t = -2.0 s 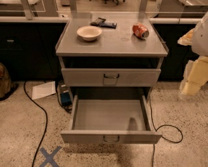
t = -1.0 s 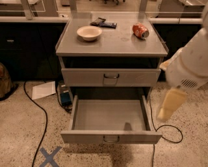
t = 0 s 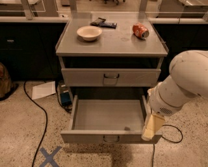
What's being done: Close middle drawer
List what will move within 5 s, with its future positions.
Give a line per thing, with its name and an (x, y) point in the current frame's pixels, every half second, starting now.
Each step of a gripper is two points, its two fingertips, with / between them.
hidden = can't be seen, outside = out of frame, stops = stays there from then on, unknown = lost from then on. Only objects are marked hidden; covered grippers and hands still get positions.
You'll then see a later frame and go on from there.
robot gripper: (148, 91)/(145, 139) (145, 104)/(143, 150) (140, 119)/(138, 162) (137, 127)/(135, 166) (136, 129)/(134, 166) (130, 140)/(129, 166) (128, 147)/(126, 166) (129, 148)/(127, 166) (130, 145)/(128, 166) (129, 140)/(127, 166) (128, 135)/(127, 165)

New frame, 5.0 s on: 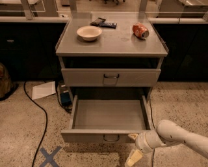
gray drawer with metal handle: (110, 117) (110, 114) (110, 110) (110, 107) (110, 102) (110, 102) (110, 102) (110, 100) (110, 98) (110, 97) (110, 96)
robot gripper: (128, 135)/(127, 165) (126, 130)/(124, 159) (126, 124)/(124, 152) (123, 120)/(121, 146) (123, 112)/(119, 137) (122, 112)/(119, 138) (119, 115)/(117, 140) (120, 112)/(117, 137) (122, 109)/(118, 133) (123, 107)/(120, 130) (126, 106)/(122, 126)

